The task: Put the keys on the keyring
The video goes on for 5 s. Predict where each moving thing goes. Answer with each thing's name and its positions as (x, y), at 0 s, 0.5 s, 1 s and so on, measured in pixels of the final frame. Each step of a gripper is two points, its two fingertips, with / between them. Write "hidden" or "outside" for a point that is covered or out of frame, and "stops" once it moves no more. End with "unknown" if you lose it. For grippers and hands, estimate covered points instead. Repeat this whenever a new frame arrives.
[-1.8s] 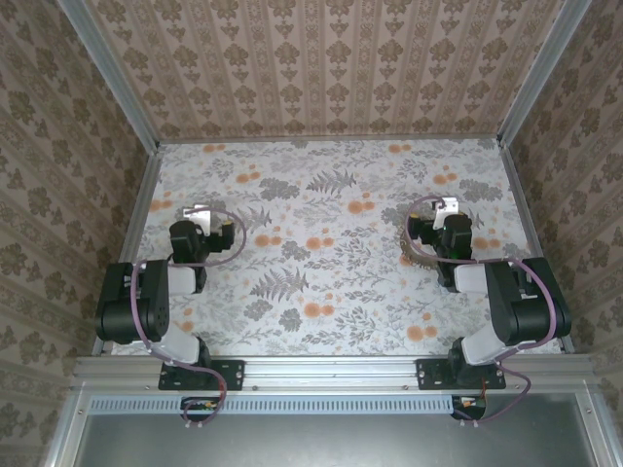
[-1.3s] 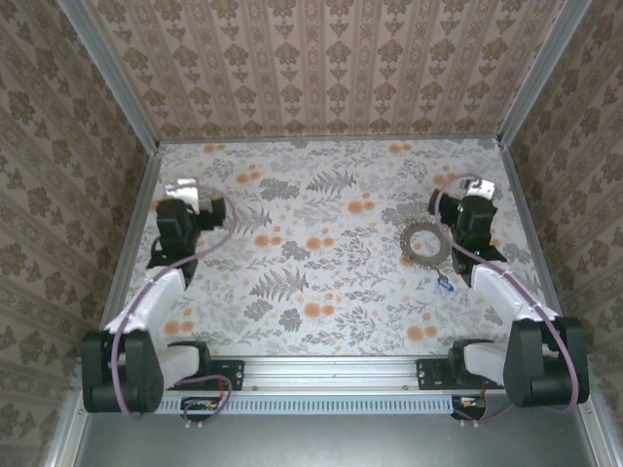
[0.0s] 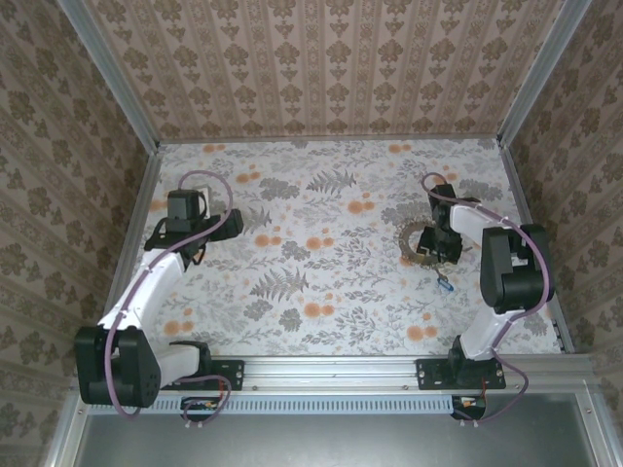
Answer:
large metal keyring disc: (423, 242) (385, 248) (318, 276) stops
key with blue tag: (443, 281) (443, 281) hidden (442, 281) (439, 279) (386, 288) (386, 288) (386, 288) (386, 288) hidden hidden
robot's left gripper: (202, 224)/(235, 219) (204, 228)/(238, 222) (208, 232)/(242, 228) (241, 230)/(274, 239) (257, 236)/(287, 253) (259, 235)/(288, 253) (273, 237)/(298, 260) (283, 244)/(305, 268) (258, 252)/(282, 261) (249, 256)/(273, 261) (240, 251)/(266, 254)
robot's right gripper: (425, 254)/(444, 260) (395, 256)/(411, 254) (339, 270)/(357, 264) (443, 259)/(461, 273) (417, 269)/(431, 278) (366, 273)/(383, 279) (382, 279)/(394, 282) (359, 278)/(370, 279) (337, 306)/(345, 301) (331, 303)/(331, 293) (335, 302)/(332, 291)

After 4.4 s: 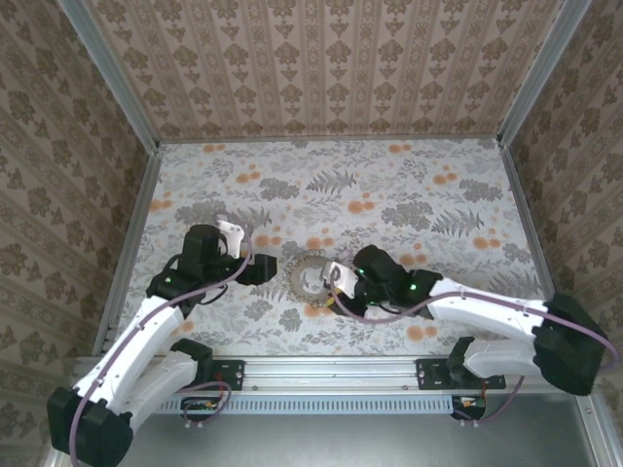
large metal keyring disc: (315, 278) (315, 278) (315, 278) (316, 277) (315, 279) (314, 277) (316, 275) (318, 272) (325, 271) (331, 273) (331, 284)
robot's left gripper: (252, 256)/(275, 262) (241, 251)/(267, 254) (240, 254)/(266, 257) (242, 250)/(268, 256) (291, 249)/(297, 263) (319, 256)/(322, 271) (316, 263)/(325, 292) (311, 264)/(319, 278) (322, 271)/(322, 272) (322, 253)/(334, 272) (303, 251)/(309, 265)
robot's right gripper: (328, 303)/(330, 295) (334, 299)/(331, 287) (334, 301)/(333, 293) (333, 291)/(333, 290) (334, 269)/(335, 268) (331, 266)/(331, 266) (337, 263)/(337, 262) (338, 263)/(338, 263) (341, 256)/(341, 255) (344, 254)/(344, 254) (335, 264)/(336, 264)

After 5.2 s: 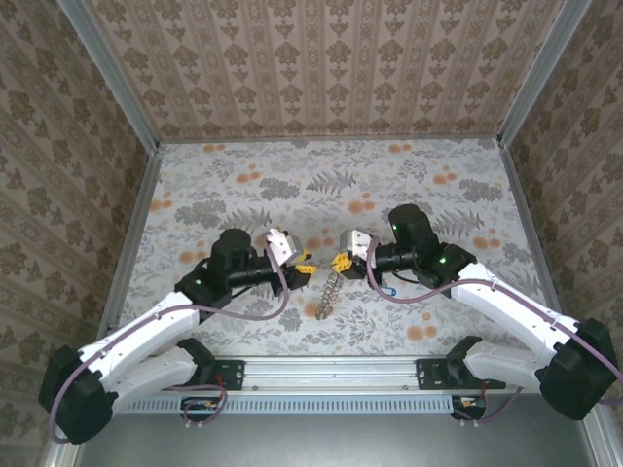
large metal keyring disc: (331, 289) (326, 285) (330, 282) (335, 279) (336, 279) (336, 279) (341, 278) (343, 284) (340, 283) (332, 282) (321, 276)
robot's left gripper: (310, 256)/(316, 269) (326, 258)/(328, 268) (330, 261)/(332, 269) (331, 263)/(331, 263) (330, 264)/(330, 265) (333, 263)/(333, 264) (334, 261)/(335, 265) (338, 265)/(338, 265) (338, 267)/(338, 267) (324, 265)/(324, 265) (311, 259)/(311, 259)
robot's right gripper: (333, 267)/(333, 266) (330, 264)/(330, 263) (330, 264)/(330, 263) (331, 264)/(331, 259) (342, 271)/(342, 262) (340, 269)/(340, 265) (342, 262)/(342, 261) (342, 262)/(342, 261) (345, 268)/(346, 258) (380, 244)/(389, 243) (383, 287)/(393, 289)

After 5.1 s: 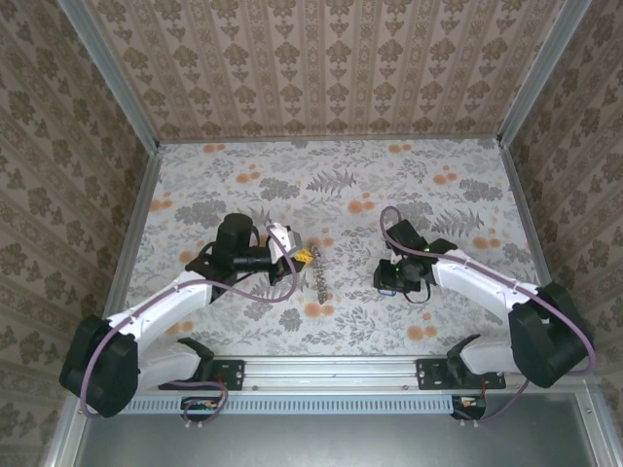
large metal keyring disc: (319, 275) (317, 276) (314, 277) (313, 276) (321, 279) (331, 278) (336, 276) (337, 276) (334, 274) (324, 271) (314, 268)
key with blue tag: (386, 288) (386, 288) (387, 289) hidden (355, 273) (350, 271) (345, 268) (344, 263) (347, 257) (359, 248) (371, 238)
robot's left gripper: (311, 259)/(311, 259) (310, 260)/(310, 260) (310, 260)/(310, 260) (312, 262)/(312, 262) (316, 262)/(316, 262) (329, 263)/(329, 263) (334, 261)/(334, 262) (335, 263)/(335, 263) (335, 259)/(335, 259) (335, 256)/(335, 256) (322, 252)/(322, 252)
robot's right gripper: (379, 284)/(388, 285) (375, 289)/(382, 290) (378, 287)/(384, 287) (385, 281)/(386, 281) (364, 265)/(365, 264) (350, 271)/(350, 270) (343, 267)/(344, 267) (341, 260)/(341, 260) (346, 254)/(346, 254) (351, 255)/(352, 254) (381, 241)/(395, 239)

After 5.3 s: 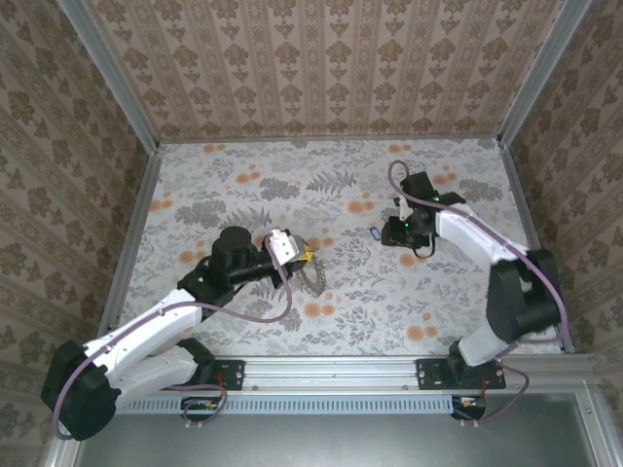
large metal keyring disc: (309, 267) (313, 275) (315, 276) (313, 276) (312, 276) (312, 275) (315, 269) (323, 273) (327, 263) (330, 263) (332, 265)
key with blue tag: (378, 233) (378, 233) (378, 233) (378, 233) (378, 233) (379, 233) (361, 237) (338, 252) (336, 251) (333, 245) (330, 242)
robot's left gripper: (311, 253)/(311, 253) (309, 260)/(309, 260) (308, 262)/(308, 262) (308, 262)/(308, 262) (308, 263)/(308, 263) (307, 262)/(307, 262) (310, 250)/(310, 250) (319, 255)/(319, 255) (322, 247)/(322, 247) stops
robot's right gripper: (386, 242)/(398, 243) (385, 232)/(393, 243) (383, 233)/(386, 240) (383, 234)/(387, 242) (383, 238)/(384, 239) (385, 225)/(385, 225) (360, 228)/(361, 228) (340, 245)/(340, 244) (336, 251)/(336, 251) (335, 242)/(335, 241) (332, 244)/(333, 243)

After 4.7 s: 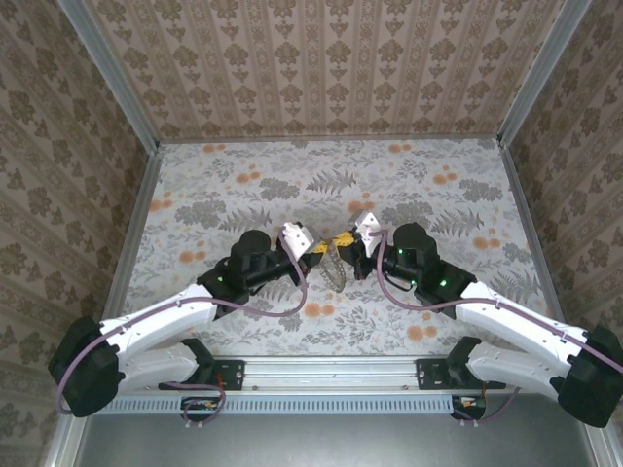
large metal keyring disc: (331, 266) (332, 265) (333, 265) (336, 262) (340, 267) (345, 273) (347, 273) (348, 270) (352, 278) (354, 279) (357, 282)
key with blue tag: (331, 241) (329, 243) (333, 245) (338, 243) (345, 257) (348, 262) (348, 264) (350, 268) (354, 271) stops
robot's left gripper: (326, 246)/(326, 246) (328, 247)/(328, 247) (329, 247)/(329, 247) (332, 245)/(332, 246) (336, 247)/(336, 247) (341, 256)/(341, 256) (346, 260)/(346, 260) (349, 258)/(349, 258) (351, 261)/(351, 261) (353, 265)/(353, 265) (355, 265)/(355, 265)
robot's right gripper: (334, 241)/(334, 241) (331, 245)/(332, 245) (338, 243)/(338, 243) (339, 244)/(344, 238) (348, 256)/(350, 250) (352, 261)/(353, 258) (349, 262)/(350, 257) (353, 269)/(354, 261) (363, 267)/(364, 258) (359, 264)/(359, 260) (359, 267)/(359, 261)

